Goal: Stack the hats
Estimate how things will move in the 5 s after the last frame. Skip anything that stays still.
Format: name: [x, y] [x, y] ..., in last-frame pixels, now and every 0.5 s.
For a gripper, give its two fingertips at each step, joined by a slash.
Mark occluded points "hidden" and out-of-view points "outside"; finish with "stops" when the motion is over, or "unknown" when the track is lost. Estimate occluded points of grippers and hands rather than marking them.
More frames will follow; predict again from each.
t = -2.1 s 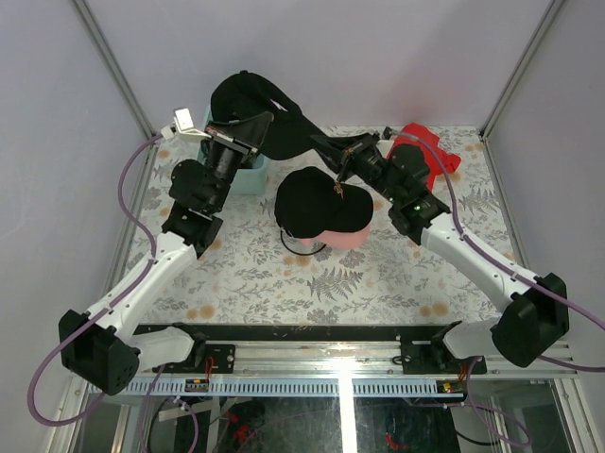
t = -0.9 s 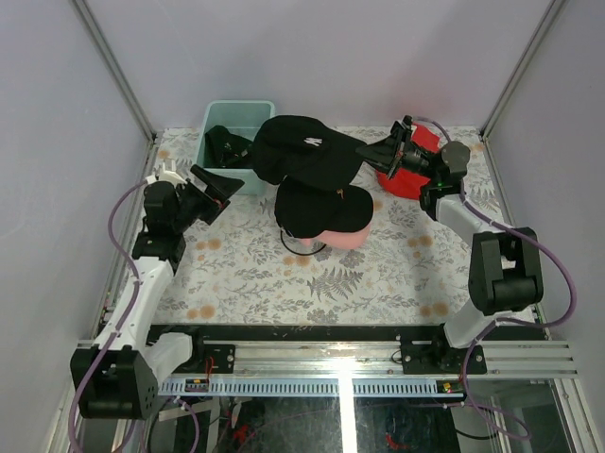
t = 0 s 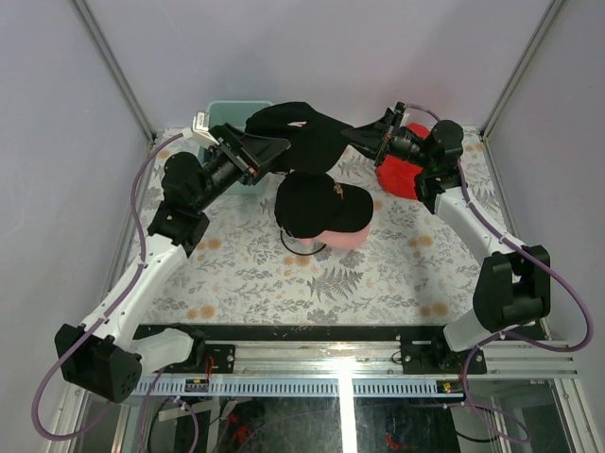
black cap with white logo: [297, 137] [293, 138] [289, 138] [289, 139] [290, 149] [291, 167] [303, 180] [311, 191] [313, 191] [315, 192] [318, 195]
robot's left gripper: [281, 156]/[289, 141] [281, 139]/[282, 138] [282, 137]/[283, 136] [286, 141]/[287, 140] [260, 146]/[269, 135] [231, 202]/[238, 188] [238, 219]/[245, 205] [247, 225]/[253, 211] [263, 224]/[269, 207] [278, 224]/[285, 208] [275, 231]/[283, 217]
robot's right gripper: [340, 134]/[340, 134] [339, 135]/[336, 145] [335, 139]/[332, 151] [330, 141]/[329, 147] [329, 139]/[329, 139] [327, 154]/[327, 154] [346, 172]/[346, 172] [355, 185]/[355, 185] [357, 184]/[357, 184] [357, 184]/[357, 184] [363, 189]/[363, 189]

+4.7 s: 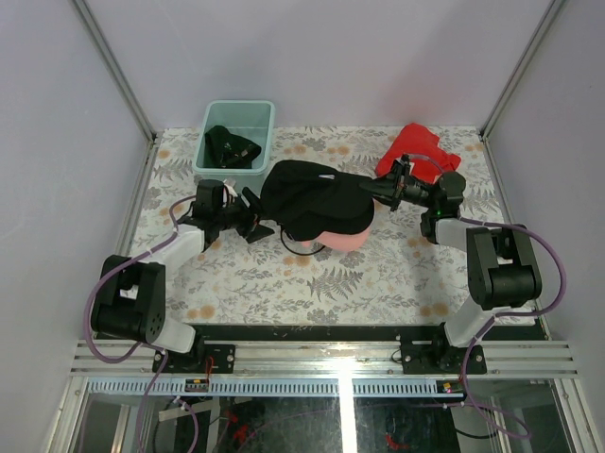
black cap with white logo: [316, 193] [319, 196] [321, 205] [324, 210] [329, 211] [318, 211] [310, 211] stops
pink cap: [326, 221] [326, 223] [326, 225] [327, 227] [327, 227] [316, 228] [310, 227] stops
robot's left gripper: [276, 230]/[284, 215] [275, 231]/[284, 218] [275, 235]/[284, 223] [276, 240]/[285, 230] [264, 227]/[271, 218] [257, 226]/[264, 217] [256, 215]/[262, 200] [238, 186]/[244, 171] [197, 140]/[213, 128] [204, 152]/[222, 144] [207, 158]/[230, 150]
robot's right gripper: [360, 186]/[360, 186] [364, 193]/[364, 193] [367, 207]/[367, 207] [369, 214]/[369, 214] [374, 218]/[374, 218] [378, 228]/[379, 235] [382, 225]/[385, 233] [383, 226]/[386, 234] [383, 221]/[387, 231] stops

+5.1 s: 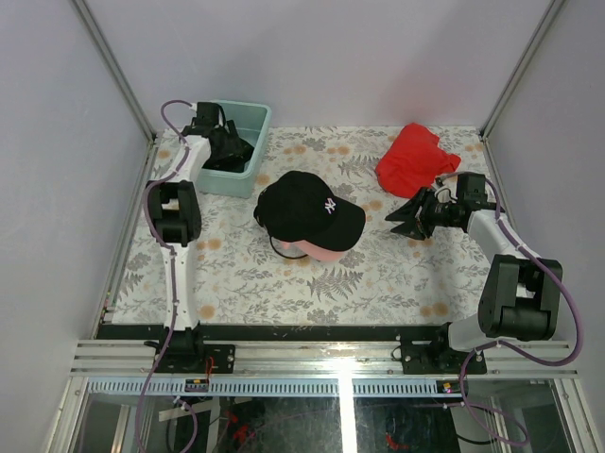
dark green cap: [227, 153] [228, 153] [228, 152] [227, 149] [226, 125] [234, 122] [252, 117] [258, 115] [254, 100] [239, 94] [248, 86]
teal plastic bin: [228, 148] [227, 148] [222, 153] [214, 162] stops
robot's left gripper: [208, 161]/[232, 153] [213, 170]/[238, 162] [227, 168]/[227, 167] [222, 133]/[223, 133] [217, 101]/[217, 101] [229, 84]/[230, 83] [255, 79]/[255, 78] [257, 80]/[257, 79] [256, 79]/[256, 79] [255, 88]/[256, 88] [256, 100]/[256, 100]
robot's right gripper: [386, 218]/[391, 229] [387, 214]/[392, 226] [387, 213]/[393, 224] [387, 209]/[393, 219] [384, 188]/[387, 197] [339, 152]/[334, 172] [302, 119]/[287, 152] [287, 117]/[271, 150] [280, 119]/[266, 150] [283, 122]/[273, 142] [291, 111]/[291, 111]

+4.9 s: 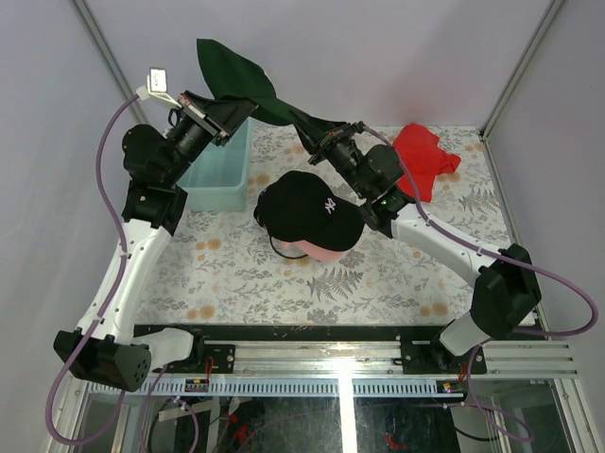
dark green cap: [246, 85] [265, 90] [279, 104] [286, 110] [279, 111] [271, 108] [273, 100] [277, 103] [271, 102] [267, 105] [267, 106]
robot's left gripper: [256, 99]/[256, 99] [257, 122]/[262, 115] [270, 143]/[271, 129] [277, 146]/[272, 131] [292, 144]/[291, 126] [293, 122]/[294, 121] [297, 117]/[298, 116] [301, 123]/[301, 123] [295, 123]/[296, 123] [290, 124]/[290, 124] [291, 127]/[291, 126]
robot's right gripper: [290, 112]/[290, 112] [309, 106]/[309, 106] [319, 115]/[319, 115] [320, 119]/[320, 119] [301, 125]/[301, 125] [301, 127]/[302, 127] [341, 118]/[342, 129] [333, 118]/[333, 131] [333, 116]/[332, 130] [335, 113]/[333, 128] [323, 104]/[321, 120]

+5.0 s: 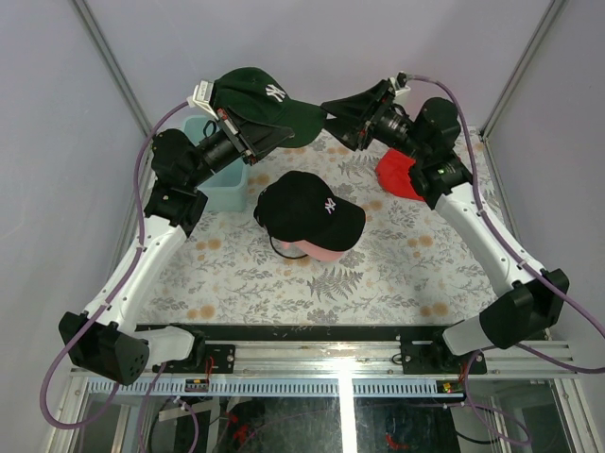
dark green cap: [268, 107] [269, 109] [270, 121] [270, 148] [268, 166] [281, 183] [294, 191] [304, 197] [305, 197] [308, 203] [310, 209]
robot's left gripper: [291, 127]/[291, 126] [293, 129]/[293, 129] [259, 132]/[260, 126] [209, 160]/[221, 143] [195, 206]/[210, 185] [198, 217]/[213, 196] [206, 219]/[219, 201] [227, 223]/[238, 207] [245, 219]/[256, 202] [250, 225]/[262, 209] [254, 230]/[266, 215]
robot's right gripper: [321, 105]/[320, 120] [309, 115]/[309, 121] [310, 126]/[310, 126] [311, 144]/[311, 144] [306, 155]/[306, 155] [320, 183]/[320, 183] [334, 190]/[334, 190] [342, 201]/[342, 201] [343, 200]/[343, 200] [345, 206]/[345, 206] [349, 224]/[349, 224]

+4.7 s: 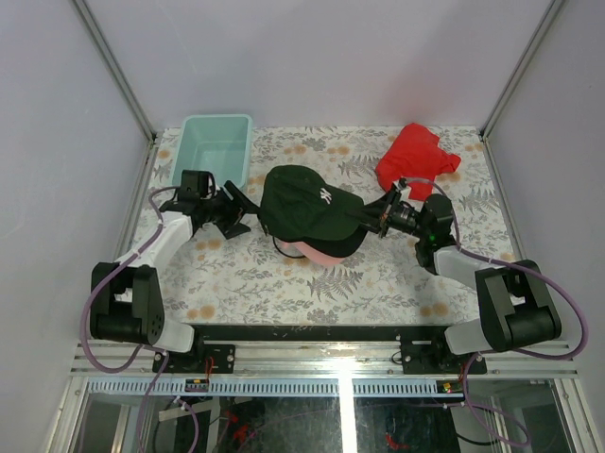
dark green cap: [309, 205] [310, 211] [311, 217] stops
teal plastic bin: [213, 162] [213, 162] [213, 162] [213, 162] [213, 162] [213, 162] [213, 162] [210, 154] [205, 143] stops
robot's left gripper: [251, 227]/[263, 211] [255, 231]/[267, 216] [255, 231]/[268, 217] [256, 231]/[269, 217] [255, 236]/[268, 222] [247, 231]/[263, 215] [231, 218]/[244, 205] [231, 192]/[240, 184] [223, 171]/[232, 164] [172, 198]/[201, 177] [171, 258]/[204, 247]
robot's right gripper: [346, 213]/[346, 213] [349, 229]/[349, 229] [350, 238]/[350, 238] [353, 245]/[360, 257] [364, 238]/[374, 251] [372, 240]/[384, 252] [375, 238]/[388, 249] [381, 235]/[394, 246] [389, 220]/[404, 231] [398, 225]/[424, 236] [397, 237]/[423, 247]

